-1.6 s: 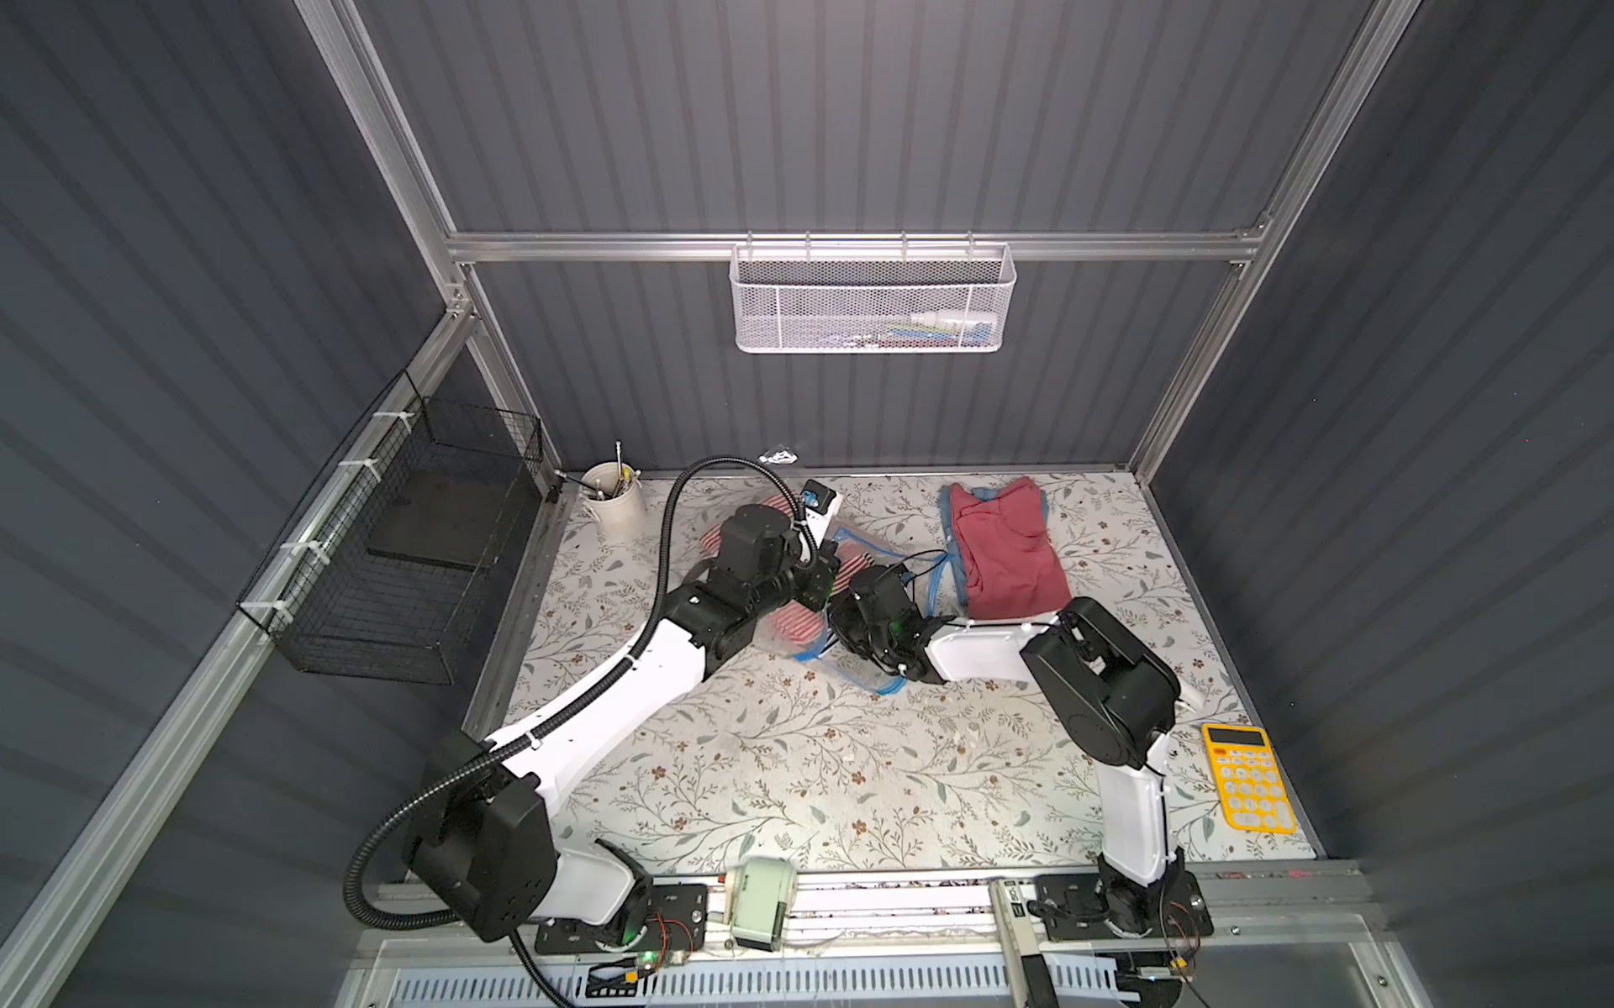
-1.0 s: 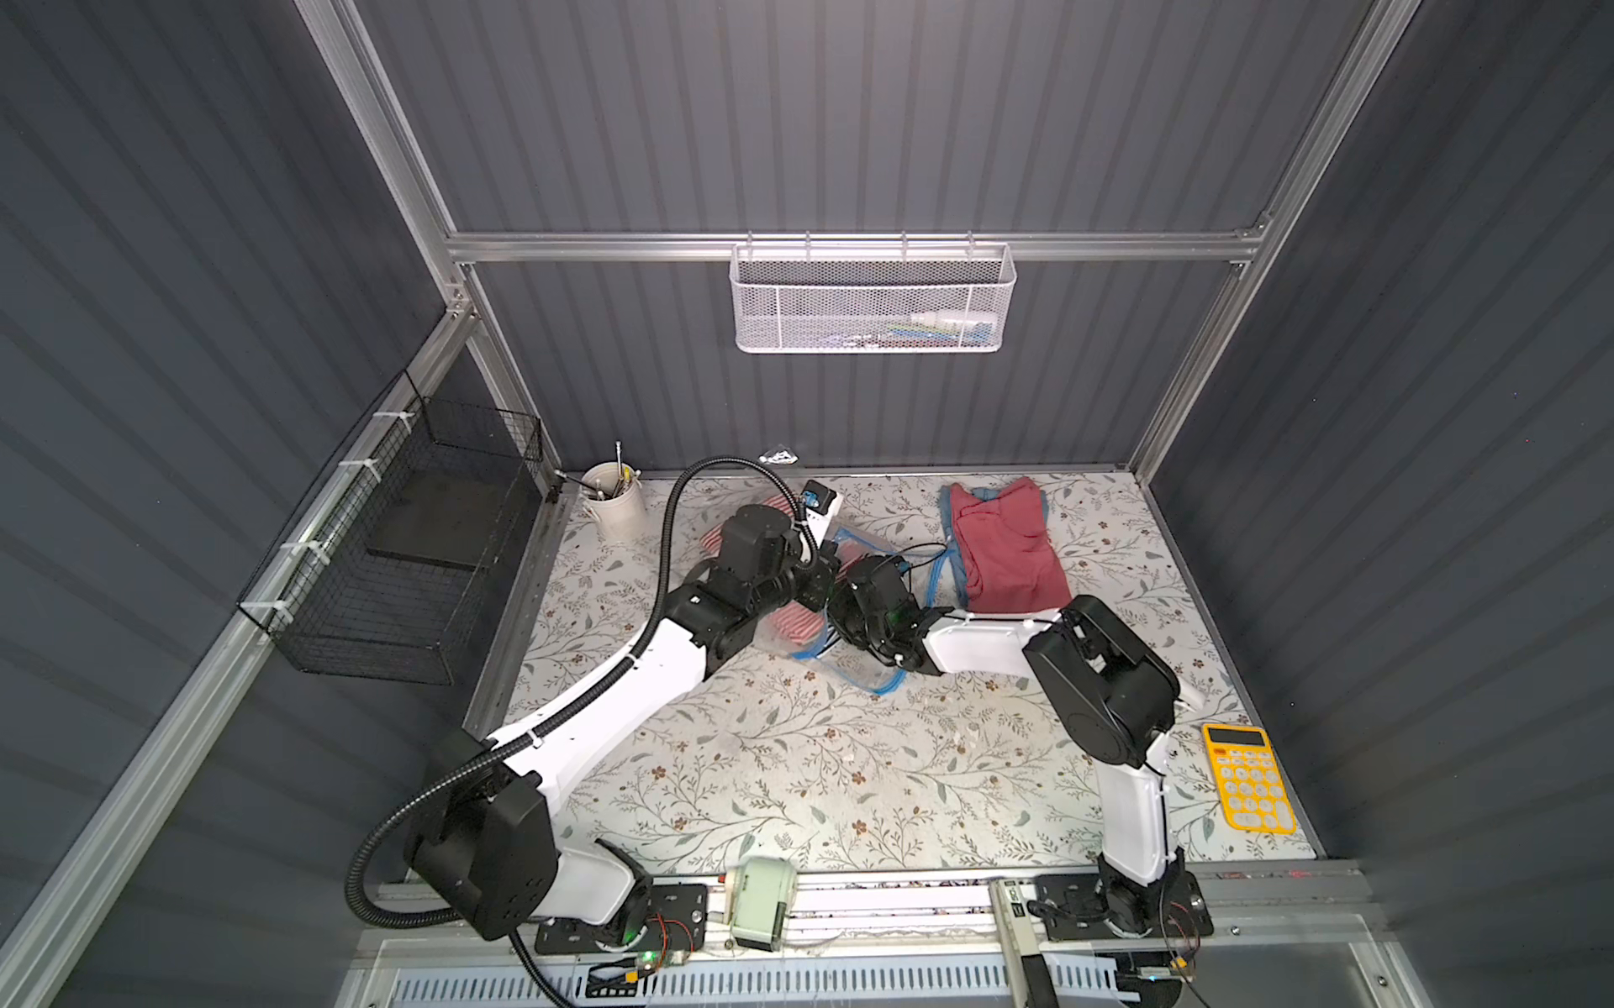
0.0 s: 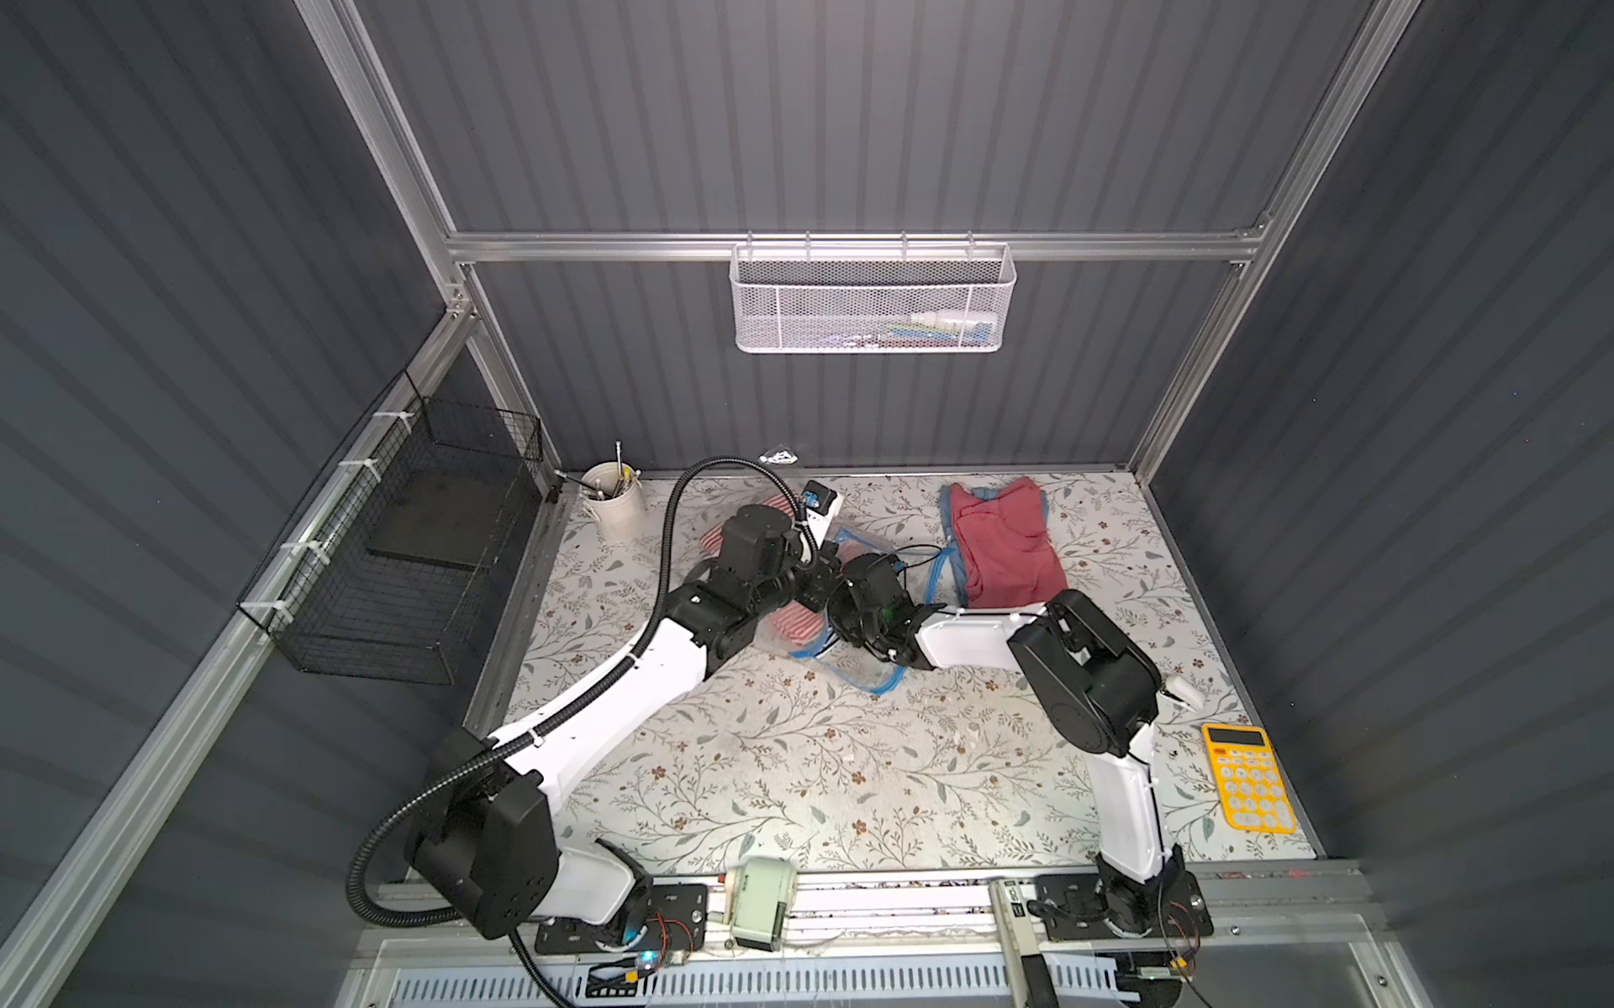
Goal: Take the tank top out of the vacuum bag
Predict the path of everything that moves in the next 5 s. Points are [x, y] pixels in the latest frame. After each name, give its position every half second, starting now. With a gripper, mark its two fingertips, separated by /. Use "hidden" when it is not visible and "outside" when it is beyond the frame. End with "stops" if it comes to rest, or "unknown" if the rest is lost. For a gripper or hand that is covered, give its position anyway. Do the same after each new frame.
red-and-white striped tank top: [794, 572] [794, 572] [794, 572] [795, 574] [801, 580] [813, 589] [828, 600] [845, 616] [865, 634] stops
robot's right gripper: [813, 593]/[824, 607] [810, 594]/[821, 608] [814, 594]/[815, 595] [815, 593]/[816, 594] [810, 582]/[811, 583] [822, 582]/[823, 583] [839, 587]/[839, 588] [872, 623]/[873, 623] [907, 665]/[912, 671] [891, 653]/[911, 679] [878, 640]/[886, 650]

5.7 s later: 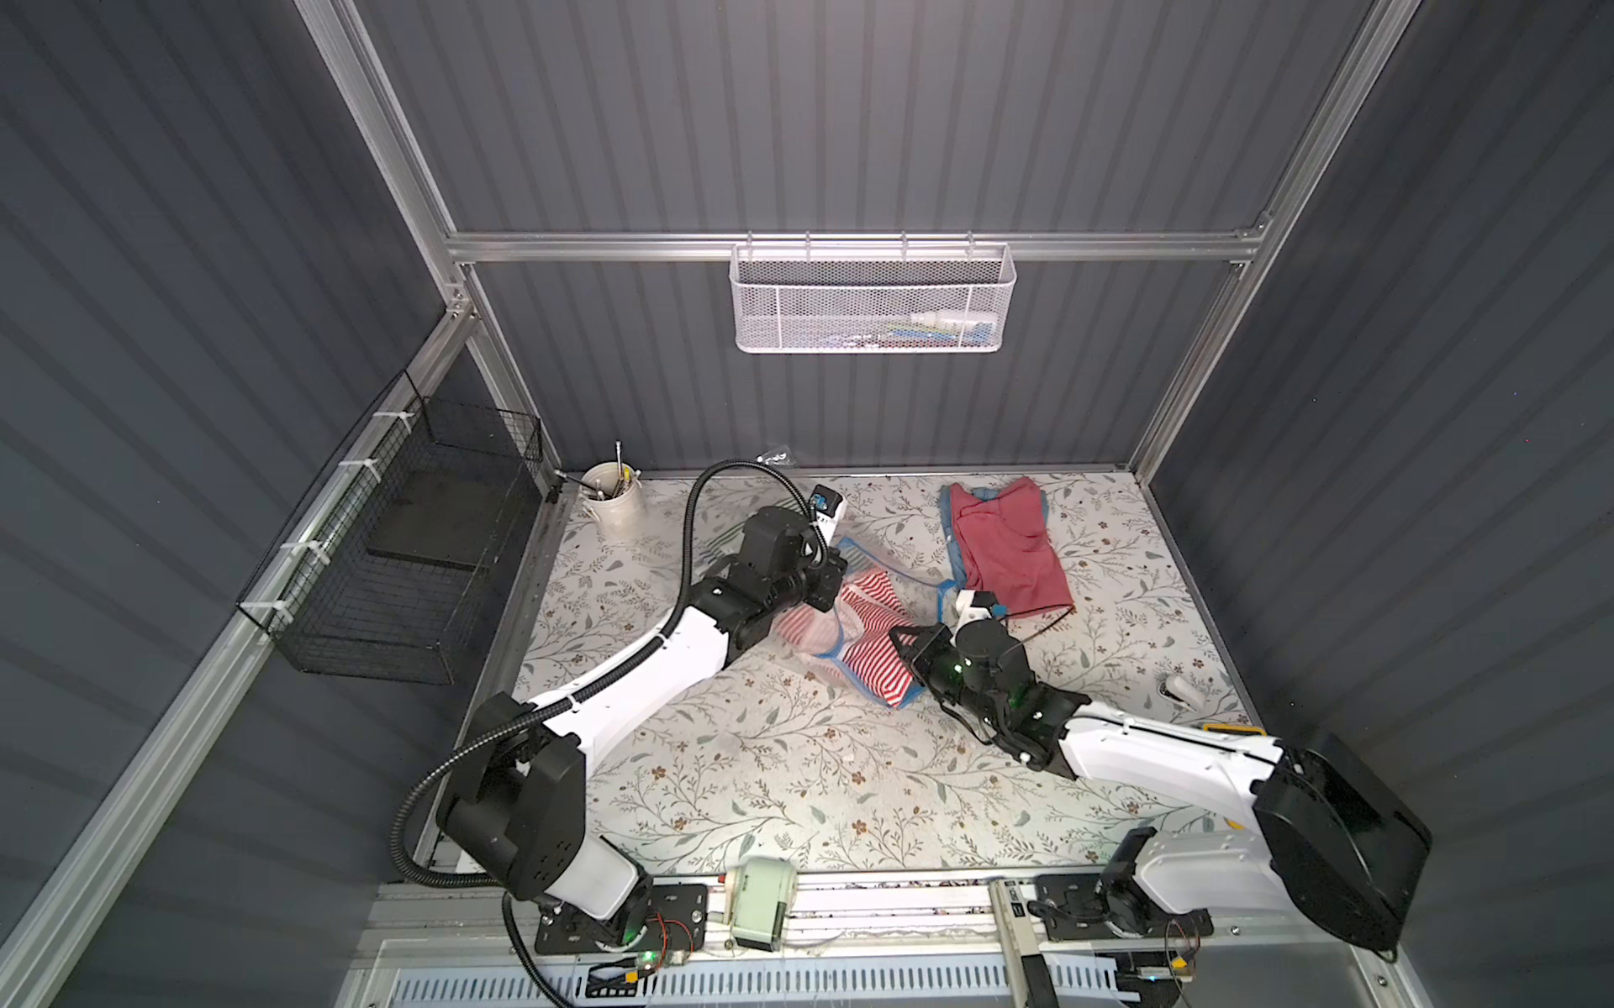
red-and-white striped tank top: [865, 635] [888, 647] [910, 653] [939, 641] [979, 624] [1011, 607] [1032, 579] [1033, 536] [1029, 486] [1021, 451] [1009, 431]
robot's right gripper: [892, 632]/[892, 632] [914, 632]/[915, 633] [935, 614]/[935, 615] [961, 598]/[962, 598] [1006, 572]/[1007, 573] [1044, 554]/[1045, 555] [1066, 532]/[1067, 533] [1069, 471]/[1070, 472] [1058, 445]/[1058, 446] [1050, 402]/[1050, 403] [1039, 384]/[1039, 385]

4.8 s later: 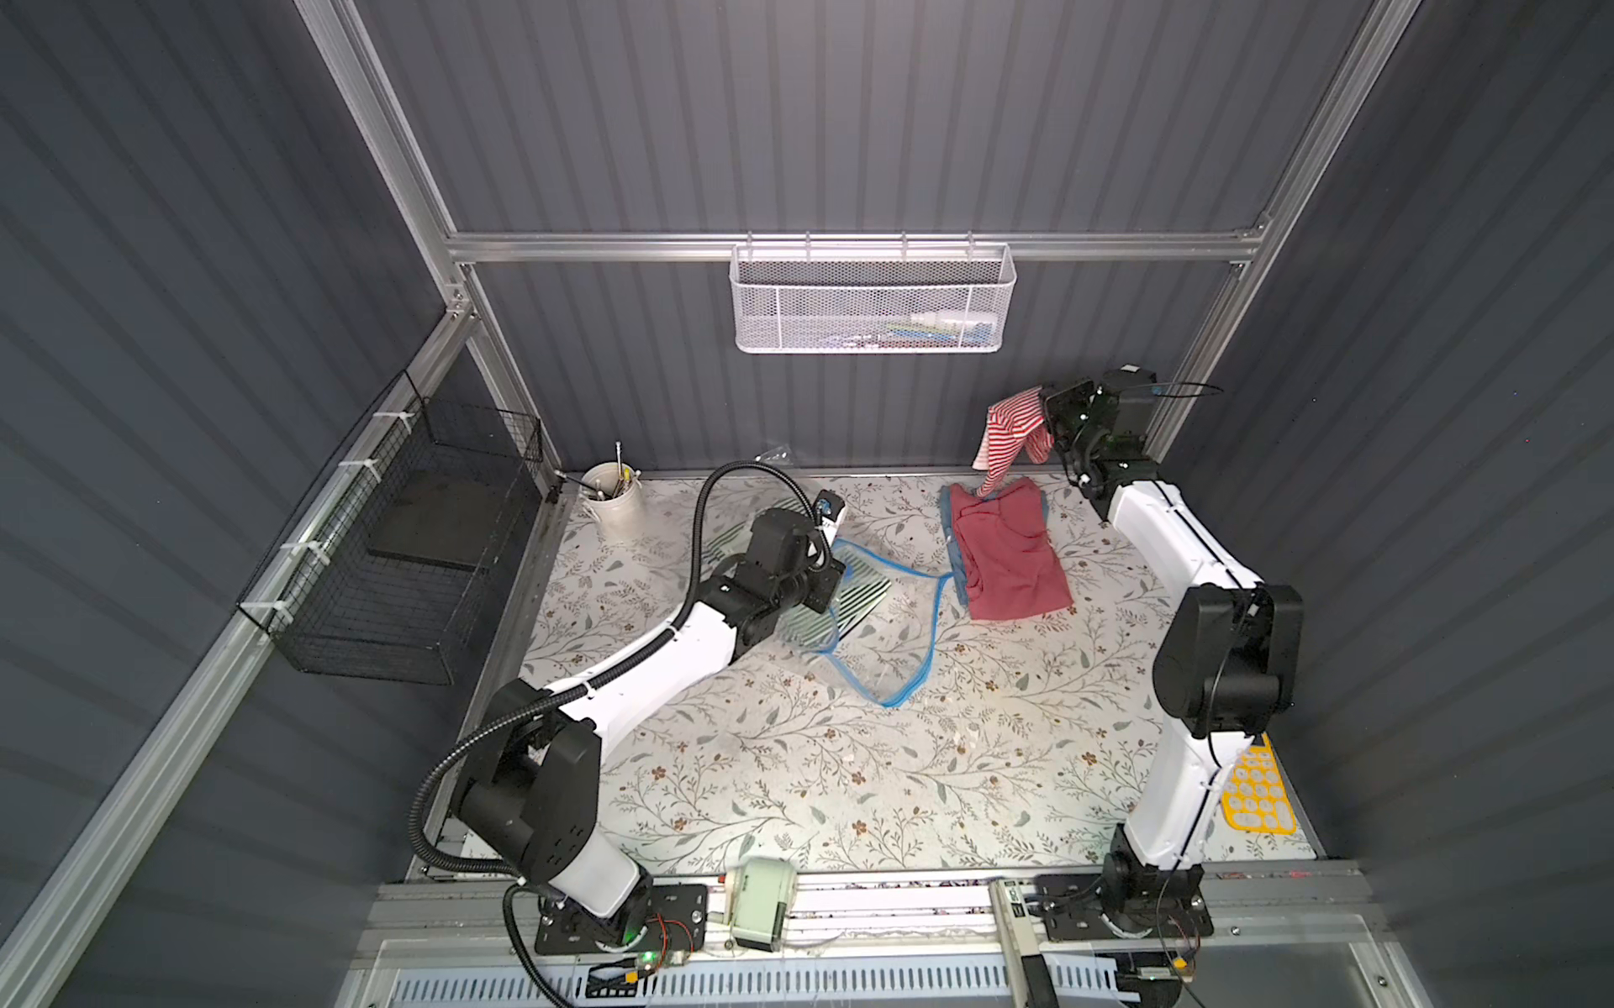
red-and-white striped tank top: [1014, 436] [1001, 440] [999, 466] [1009, 497] [1017, 521] [1022, 539] [1026, 549] [1034, 559] [1026, 559] stops
robot's left gripper: [829, 557]/[829, 557] [829, 558]/[830, 559] [831, 558]/[831, 559] [833, 559]/[833, 559] [834, 559]/[834, 559] [835, 560]/[835, 560] [836, 560]/[836, 560] [813, 548]/[813, 548] [785, 539]/[785, 539] stops
robot's right gripper: [1045, 385]/[1045, 386] [1021, 397]/[1021, 398] [1023, 427]/[1023, 428] [1033, 478]/[1033, 478] [1033, 552]/[1033, 553] [1038, 570]/[1041, 586] [1059, 576]/[1072, 604] [982, 486]/[1014, 497] [961, 499]/[988, 488] [970, 514]/[989, 499] [970, 520]/[983, 510]

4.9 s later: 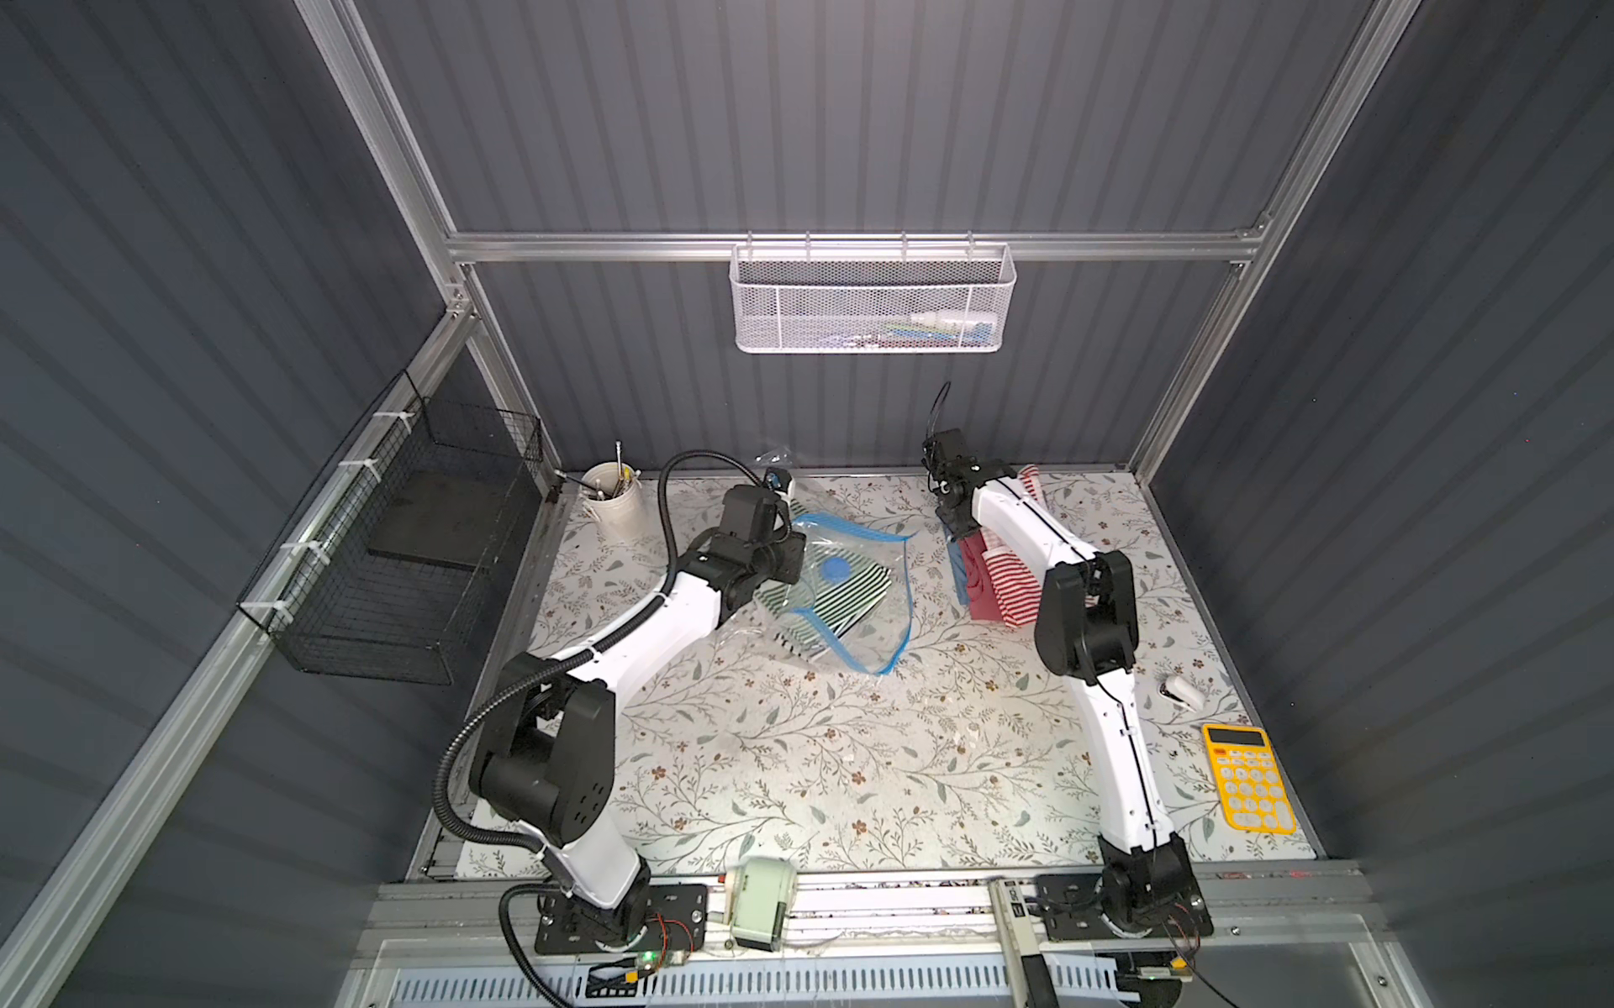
robot's right gripper: [970, 518]/[986, 506] [977, 511]/[978, 511] [1000, 477]/[1000, 477] [991, 496]/[993, 495] [973, 503]/[988, 497] [972, 493]/[990, 487] [968, 508]/[988, 500] [977, 508]/[990, 503] [984, 502]/[992, 499] [986, 489]/[987, 489] [976, 486]/[977, 486]

